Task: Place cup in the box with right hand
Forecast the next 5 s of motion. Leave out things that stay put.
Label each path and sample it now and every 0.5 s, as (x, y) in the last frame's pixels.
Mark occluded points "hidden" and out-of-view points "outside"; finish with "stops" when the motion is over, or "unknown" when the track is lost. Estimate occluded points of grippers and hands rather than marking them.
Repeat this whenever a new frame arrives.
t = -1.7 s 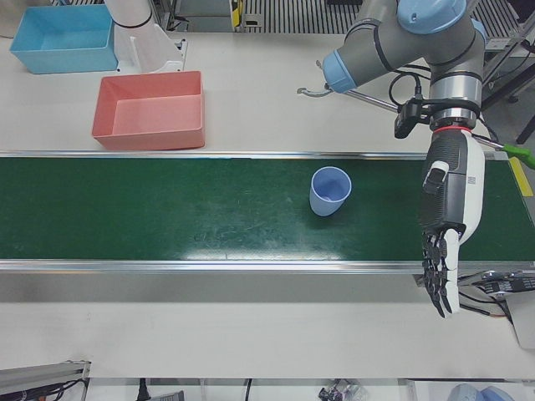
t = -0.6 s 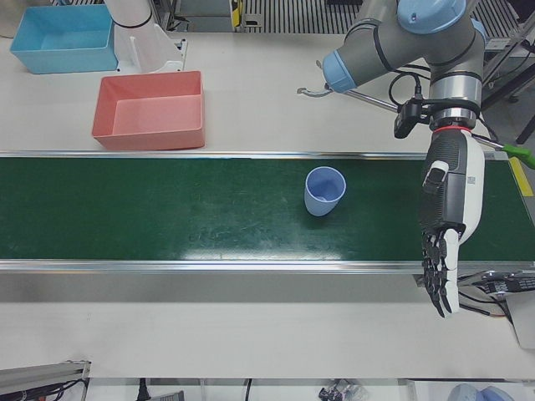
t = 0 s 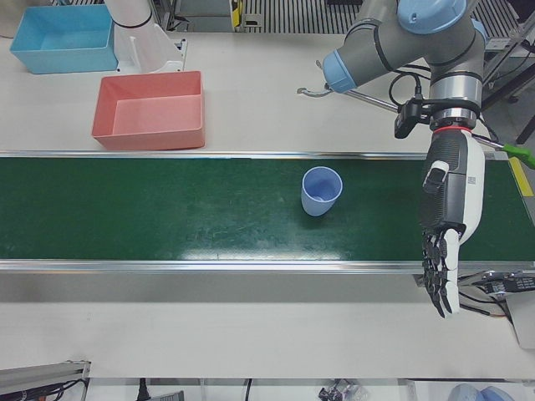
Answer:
blue plastic cup: (321, 190) (318, 190) (315, 190) (312, 190) (310, 190) (307, 190) (304, 190) (301, 190) (298, 190) (296, 190) (293, 190)

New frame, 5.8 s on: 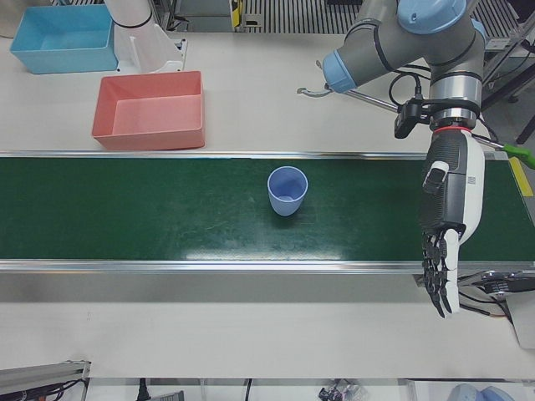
blue plastic cup: (288, 190) (284, 190) (281, 190) (279, 190) (276, 190) (273, 190) (271, 190) (268, 190) (265, 190) (261, 190) (259, 190)

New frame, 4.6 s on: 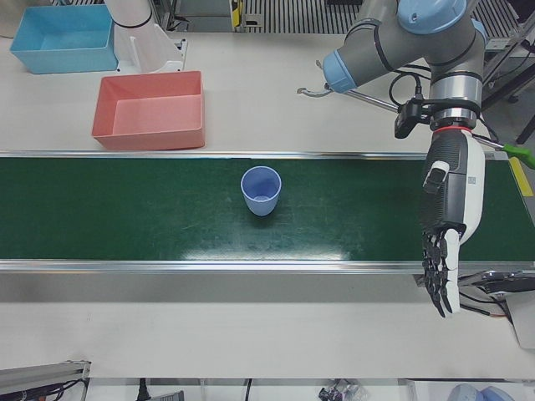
blue plastic cup: (261, 190) (258, 190) (255, 190) (253, 190) (250, 190) (247, 190) (244, 190) (241, 190) (238, 190) (235, 190) (232, 190)

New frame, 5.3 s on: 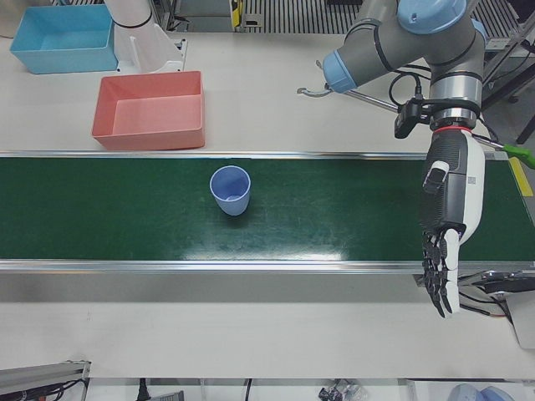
blue plastic cup: (231, 190) (228, 190) (225, 190) (222, 190) (220, 190) (217, 190) (215, 190) (212, 190) (209, 190) (206, 190) (203, 190)

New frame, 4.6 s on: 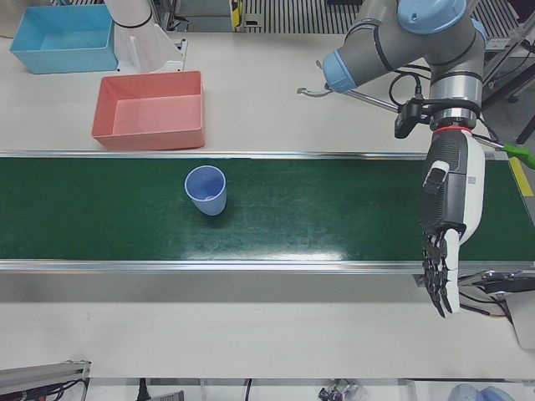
blue plastic cup: (206, 190) (203, 190) (200, 190) (197, 190) (194, 190) (192, 190) (189, 190) (186, 190) (183, 190) (180, 190) (177, 190)

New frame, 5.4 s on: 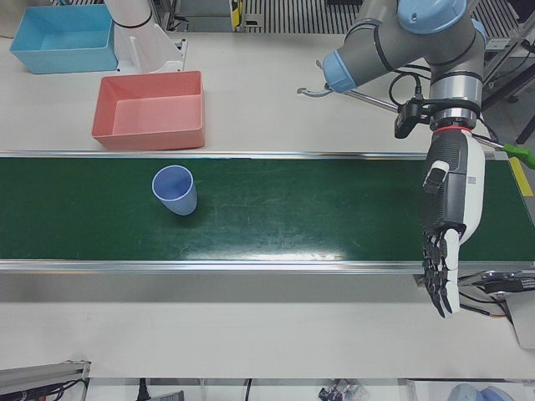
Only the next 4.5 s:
blue plastic cup: (175, 190) (172, 190) (170, 190) (167, 190) (164, 190) (161, 190) (158, 190) (155, 190) (152, 190) (149, 190)

